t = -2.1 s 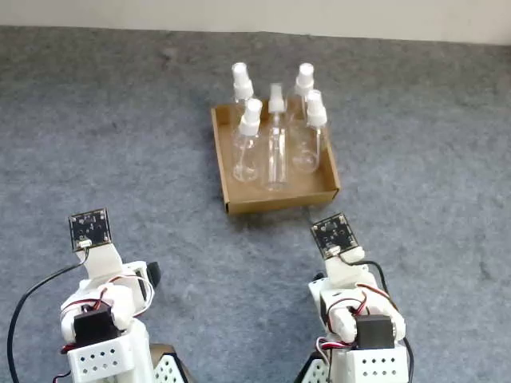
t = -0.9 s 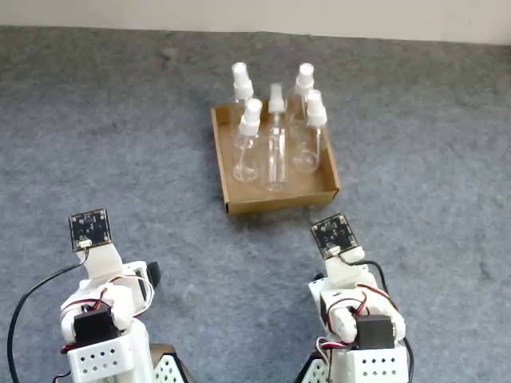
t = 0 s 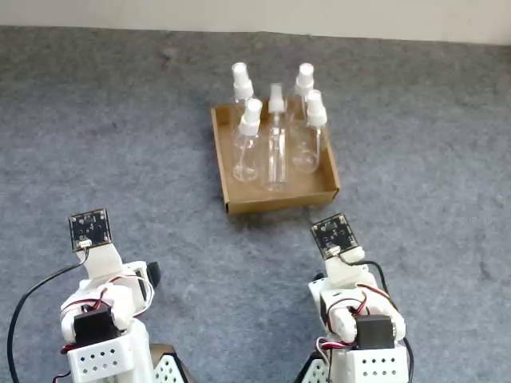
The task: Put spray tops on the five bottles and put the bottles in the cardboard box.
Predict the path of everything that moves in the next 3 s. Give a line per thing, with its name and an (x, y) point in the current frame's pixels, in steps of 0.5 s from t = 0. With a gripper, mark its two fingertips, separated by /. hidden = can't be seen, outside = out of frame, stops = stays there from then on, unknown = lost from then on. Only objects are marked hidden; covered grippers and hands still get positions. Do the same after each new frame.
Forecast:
left gripper: (122, 312)/(130, 310) (122, 312)/(130, 310) (122, 312)/(130, 310) (122, 312)/(130, 310) (131, 312)/(139, 311) (143, 311)/(151, 312) (141, 311)/(149, 311)

